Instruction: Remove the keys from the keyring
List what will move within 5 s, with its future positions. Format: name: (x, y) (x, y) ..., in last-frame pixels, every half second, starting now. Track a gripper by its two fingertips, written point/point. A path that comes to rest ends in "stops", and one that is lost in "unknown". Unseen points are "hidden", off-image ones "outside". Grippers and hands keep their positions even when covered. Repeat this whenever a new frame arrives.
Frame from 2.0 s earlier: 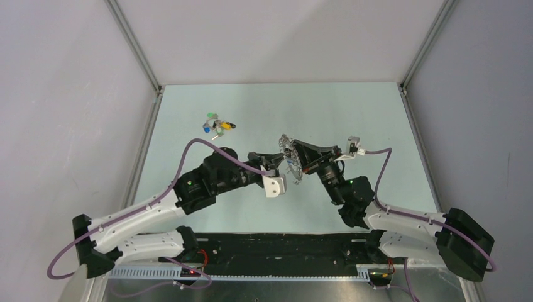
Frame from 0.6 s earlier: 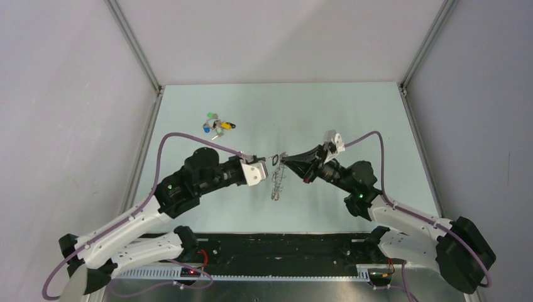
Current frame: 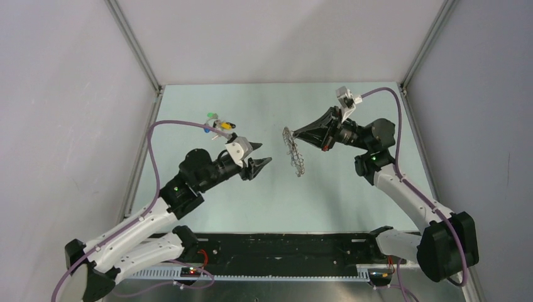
large metal keyring disc with small loops: (293, 152) (294, 158) (294, 161) (295, 163) (296, 164) (296, 162) (288, 168) (279, 173) (272, 175) stops
key with blue tag: hidden hidden hidden (296, 168) (295, 168) (294, 166) (284, 173) (276, 175) (269, 176) (263, 178) hidden
robot's left gripper: (262, 144)/(271, 157) (273, 146)/(280, 160) (282, 148)/(287, 162) (290, 151)/(294, 163) (295, 153)/(296, 158) (294, 155)/(294, 155) (280, 151)/(280, 151) (268, 154)/(268, 154) (264, 163)/(264, 163) stops
robot's right gripper: (293, 133)/(293, 133) (293, 144)/(293, 144) (294, 145)/(294, 145) (293, 143)/(293, 143) (293, 144)/(293, 144) (292, 140)/(292, 140) (287, 150)/(287, 150) (279, 167)/(280, 162) (277, 170)/(278, 162) (265, 170)/(267, 162) (266, 163)/(266, 163)

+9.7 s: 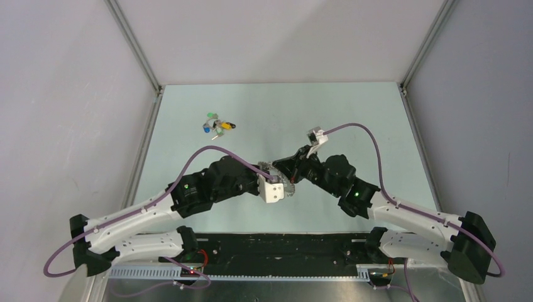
large metal keyring disc with small loops: (277, 179) (277, 183) (274, 179) (270, 177) (268, 181) (268, 181) (275, 210) (279, 195) (280, 194) (276, 192) (274, 197)
key with blue tag: hidden hidden hidden hidden hidden hidden (280, 207) (281, 204) (281, 199) (278, 195) hidden
robot's left gripper: (268, 168)/(268, 168) (266, 172)/(266, 172) (262, 168)/(262, 168) (262, 164)/(262, 164) (266, 172)/(266, 172) (269, 175)/(269, 175) (277, 186)/(277, 186) (276, 187)/(276, 187) (273, 179)/(273, 179) stops
robot's right gripper: (274, 161)/(274, 161) (272, 168)/(272, 168) (266, 162)/(266, 162) (267, 160)/(267, 160) (266, 163)/(266, 163) (272, 166)/(272, 166) (297, 128)/(301, 129) (291, 160)/(295, 152) (278, 180)/(279, 171) (273, 185)/(273, 177) (271, 186)/(270, 180)

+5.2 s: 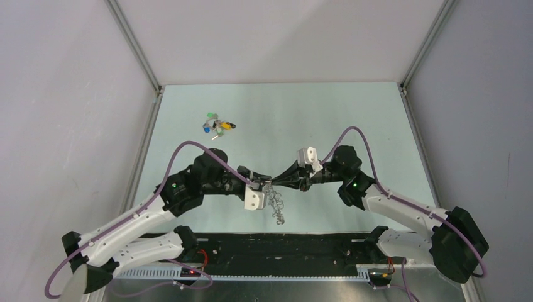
large metal keyring disc with small loops: (274, 200) (273, 194) (271, 196) (265, 198) (266, 197) (271, 196) (277, 187) (266, 184) (270, 187) (287, 175) (305, 160)
key with blue tag: hidden hidden hidden hidden (270, 199) (270, 199) (279, 193) hidden hidden (285, 184) (306, 169)
robot's left gripper: (271, 179)/(271, 179) (269, 178)/(269, 178) (270, 175)/(270, 175) (268, 176)/(268, 176) (268, 176)/(268, 176) (267, 177)/(267, 177) (267, 176)/(267, 176) (268, 174)/(268, 174) (268, 174)/(268, 174) (266, 168)/(266, 168) (242, 120)/(242, 120)
robot's right gripper: (270, 183)/(270, 182) (274, 179)/(274, 179) (280, 173)/(280, 173) (281, 179)/(281, 171) (272, 182)/(271, 176) (267, 181)/(267, 181) (274, 176)/(274, 176) (273, 169)/(273, 169) (275, 168)/(275, 168) (284, 159)/(284, 159) (308, 147)/(308, 147)

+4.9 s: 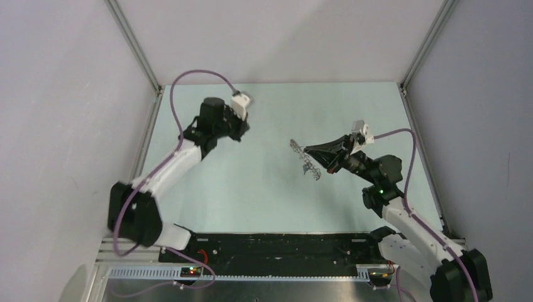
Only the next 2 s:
large metal keyring disc with small loops: (305, 159) (304, 163) (305, 144) (299, 135) (293, 126)
key with blue tag: (306, 169) hidden (299, 138) (297, 130) (294, 123)
robot's left gripper: (248, 127)/(249, 127) (227, 114)/(232, 113) (211, 110)/(231, 105) (186, 118)/(209, 112) (186, 130)/(209, 125)
robot's right gripper: (305, 147)/(305, 147) (312, 146)/(312, 146) (306, 115)/(314, 112) (321, 95)/(345, 95) (353, 118)/(379, 121)

